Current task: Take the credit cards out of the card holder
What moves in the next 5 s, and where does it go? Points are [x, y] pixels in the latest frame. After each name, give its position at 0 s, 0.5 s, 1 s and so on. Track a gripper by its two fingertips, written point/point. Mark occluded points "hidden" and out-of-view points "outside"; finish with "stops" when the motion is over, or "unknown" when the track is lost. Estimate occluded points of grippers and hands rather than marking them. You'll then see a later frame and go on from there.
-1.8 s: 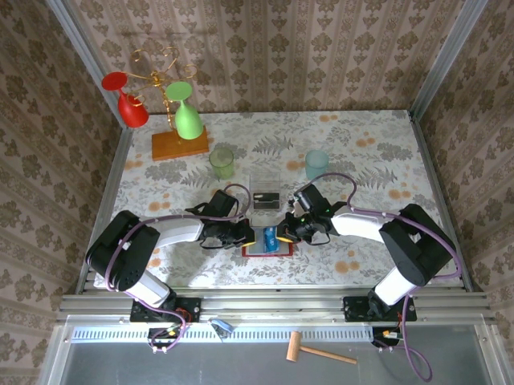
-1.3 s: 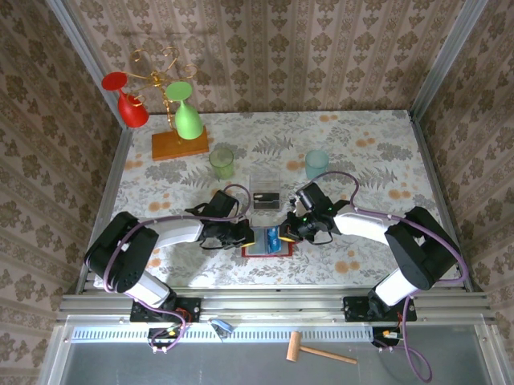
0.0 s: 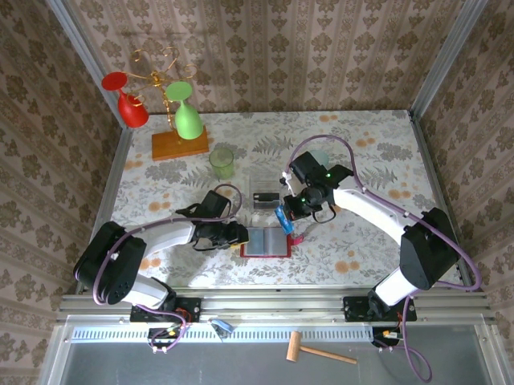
blue credit card: [284, 220] [286, 214] [281, 205] [274, 190] [267, 180] [267, 181] [267, 188] stops
robot's left gripper: [241, 242]/[247, 240] [243, 242]/[249, 239] [242, 239]/[248, 236] [228, 240]/[234, 237] [223, 240]/[228, 237] [220, 240]/[226, 237] [219, 241]/[225, 237] [219, 239]/[224, 236] [218, 240]/[224, 236] [224, 235]/[230, 232] [237, 230]/[242, 227]
robot's right gripper: [288, 215]/[288, 215] [289, 208]/[289, 208] [285, 201]/[285, 201] [275, 186]/[275, 186] [269, 176]/[269, 176] [268, 176]/[268, 176] [268, 184]/[268, 184] [267, 188]/[267, 188] [267, 188]/[268, 183] [268, 177]/[270, 172] [273, 188]/[278, 185]

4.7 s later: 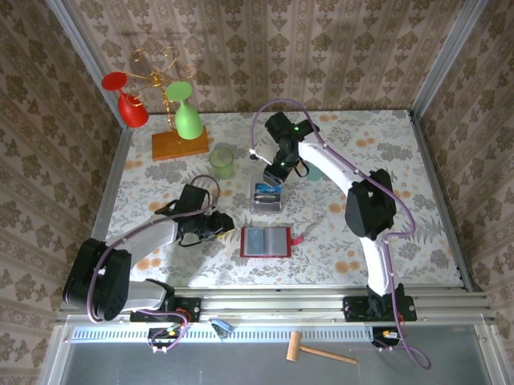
robot's left gripper: [228, 231]/[233, 228] [240, 231]/[245, 228] [244, 232]/[248, 231] [242, 240]/[244, 239] [243, 242]/[243, 242] [242, 244]/[242, 244] [242, 245]/[242, 245] [242, 245]/[242, 245] [242, 245]/[242, 245] [241, 245]/[241, 245] [243, 239]/[246, 237]
robot's right gripper: [269, 181]/[273, 176] [275, 192]/[281, 190] [270, 207]/[275, 207] [260, 224]/[265, 225] [258, 231]/[263, 232] [256, 238]/[262, 239] [255, 240]/[261, 241] [254, 241]/[261, 242] [257, 242]/[263, 243] stops

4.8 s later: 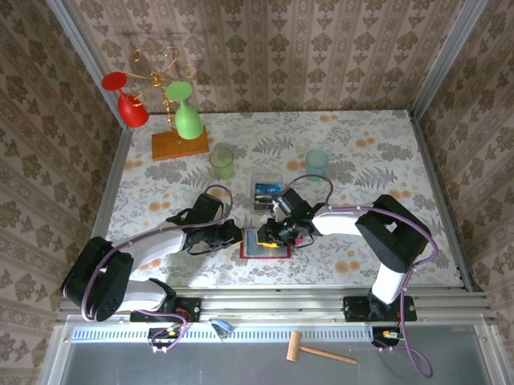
robot's left gripper: [241, 239]/[243, 239] [247, 242]/[251, 240] [249, 242]/[253, 240] [252, 241]/[255, 239] [253, 238]/[256, 237] [257, 231]/[260, 229] [262, 230]/[265, 229] [271, 231]/[274, 229] [273, 228]/[281, 224] [276, 229]/[284, 224] [271, 228]/[279, 223]
robot's right gripper: [259, 241]/[264, 243] [259, 240]/[264, 242] [260, 240]/[264, 242] [260, 239]/[265, 241] [262, 239]/[267, 241] [270, 231]/[275, 233] [273, 229]/[279, 231] [277, 230]/[282, 232] [282, 229]/[287, 231] [284, 229]/[290, 231] [283, 235]/[289, 238]

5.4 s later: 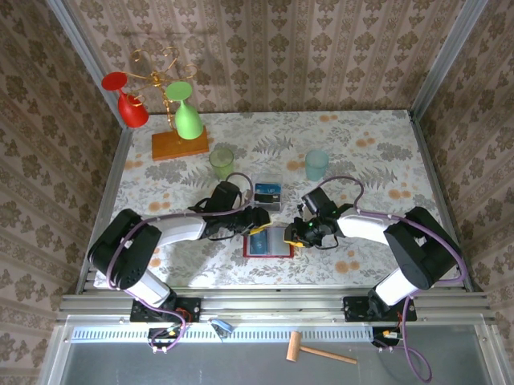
robot's left gripper: [264, 226]/[271, 221] [257, 226]/[265, 221] [253, 233]/[260, 229] [250, 237]/[257, 233] [253, 237]/[258, 234] [252, 239]/[258, 236] stops
robot's right gripper: [286, 240]/[291, 242] [285, 238]/[291, 240] [284, 233]/[290, 235] [270, 231]/[276, 233] [262, 236]/[268, 237] stops

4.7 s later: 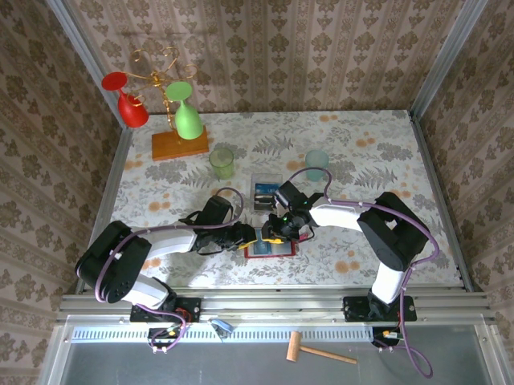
robot's right gripper: [264, 239]/[270, 240] [264, 235]/[270, 236] [264, 234]/[270, 236] [266, 237]/[271, 238] [268, 238]/[273, 239] [267, 238]/[272, 240] [267, 237]/[272, 239] [268, 237]/[272, 239] [269, 238]/[272, 239] [272, 238]/[272, 238] [279, 235]/[279, 235]

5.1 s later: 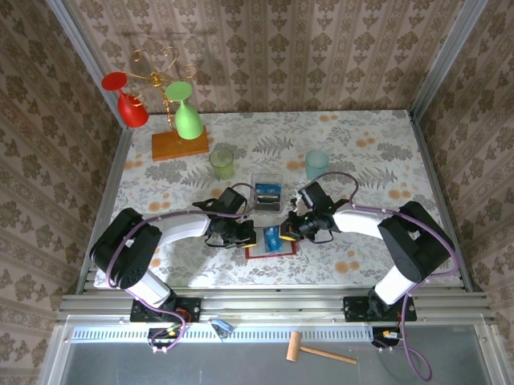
blue credit card: [272, 239] [275, 239] [277, 238] [277, 238] [277, 237] [278, 236] [279, 234] [283, 231] [288, 228] [285, 217] [272, 192]
robot's left gripper: [254, 243]/[254, 243] [254, 243]/[254, 243] [254, 243]/[254, 243] [254, 243]/[254, 243] [254, 243]/[254, 243] [254, 243]/[255, 243] [250, 240]/[253, 239] [250, 236]/[253, 235] [246, 240]/[249, 239] [238, 236]/[241, 235] [230, 236]/[233, 235]
robot's right gripper: [281, 235]/[281, 235] [284, 235]/[284, 235] [285, 231]/[285, 232] [283, 234]/[284, 234] [280, 233]/[283, 234] [280, 235]/[281, 235] [283, 232]/[283, 232] [287, 224]/[287, 224] [294, 227]/[294, 227] [285, 212]/[285, 212] [272, 186]/[272, 186]

